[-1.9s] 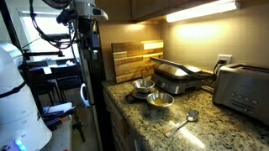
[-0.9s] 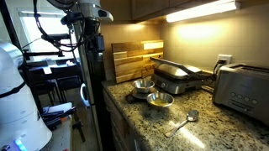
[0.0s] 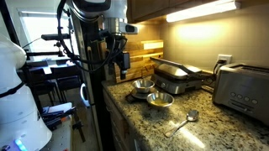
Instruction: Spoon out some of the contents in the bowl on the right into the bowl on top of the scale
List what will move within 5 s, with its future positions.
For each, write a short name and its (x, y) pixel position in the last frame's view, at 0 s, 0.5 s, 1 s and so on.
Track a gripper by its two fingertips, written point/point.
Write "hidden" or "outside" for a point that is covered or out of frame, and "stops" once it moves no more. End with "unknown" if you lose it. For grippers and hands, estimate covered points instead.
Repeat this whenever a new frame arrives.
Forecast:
gripper: (123, 79)/(112, 75) (128, 80)/(116, 77) (153, 89)/(137, 84) (176, 103)/(158, 96) (185, 109)/(166, 102) (185, 109)/(166, 102) (191, 109)/(171, 102) (192, 110)/(172, 102) (185, 110)/(167, 102) (179, 109)/(164, 102) (173, 111)/(165, 107)

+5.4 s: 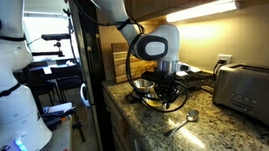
gripper: (168, 108)/(165, 107) (166, 105)/(163, 104) (166, 102)/(163, 102) (166, 99)/(163, 100) (164, 100)/(159, 101) (173, 93)/(163, 97) (181, 91)/(165, 95) (184, 91)/(165, 92) (202, 101)/(178, 98) (212, 119)/(188, 110) (208, 127)/(186, 116)

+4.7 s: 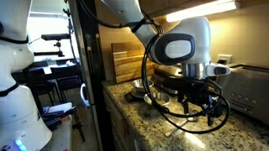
metal spoon: (185, 122) (185, 122) (185, 122) (185, 122) (184, 122) (182, 116) (179, 107) (173, 97) (162, 94) (161, 94) (160, 92)
gripper: (210, 124)/(188, 114) (204, 126)/(184, 115) (197, 127)/(180, 118) (192, 126)/(184, 122) (187, 123)/(186, 122) (185, 122)/(183, 121) (184, 111)/(182, 110) (174, 99)/(172, 98) (163, 96)/(162, 96) stops

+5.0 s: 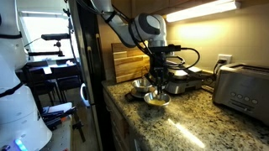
metal spoon: (160, 92) (163, 92) (166, 94) (166, 95) (166, 95) (166, 96) (166, 98) (165, 99) (162, 99) (160, 101) (159, 102)
gripper: (161, 95)/(160, 95) (167, 94)/(165, 95) (171, 95)/(170, 95) (169, 96)/(167, 96) (169, 95)/(168, 96) (170, 98)/(169, 98) (169, 98)/(168, 98) (166, 99)/(166, 99) (163, 101)/(163, 101) (162, 103)/(161, 103) (162, 103)/(161, 104)

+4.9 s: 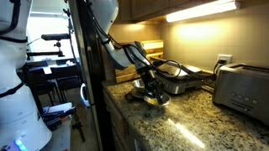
metal spoon: (159, 102) (158, 101) (158, 96) (157, 91) (155, 85) (153, 80) (150, 80) (151, 79) (152, 78) (151, 76) (151, 74)
gripper: (162, 104)/(161, 104) (161, 103)/(159, 103) (159, 100)/(158, 100) (161, 92)/(160, 93) (161, 86)/(159, 86) (155, 82)/(154, 82) (153, 81)/(152, 81) (154, 80)/(153, 80) (154, 79)/(153, 79) (154, 74)/(153, 75) (154, 73)/(153, 74)

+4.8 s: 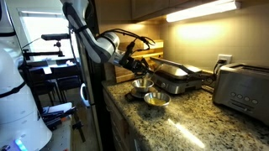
metal spoon: (150, 74) (151, 73) (151, 73) (151, 76) (153, 77) (157, 77) (162, 78) (168, 81) (171, 83) (172, 89) (175, 97)
gripper: (153, 73)/(153, 74) (155, 71)/(155, 72) (155, 72)/(154, 73) (153, 76)/(152, 77) (152, 76)/(152, 76) (156, 77)/(155, 78) (164, 76)/(162, 77) (173, 80)/(171, 81) (173, 81)/(172, 82) (172, 87)/(171, 87) (179, 99)/(177, 98)

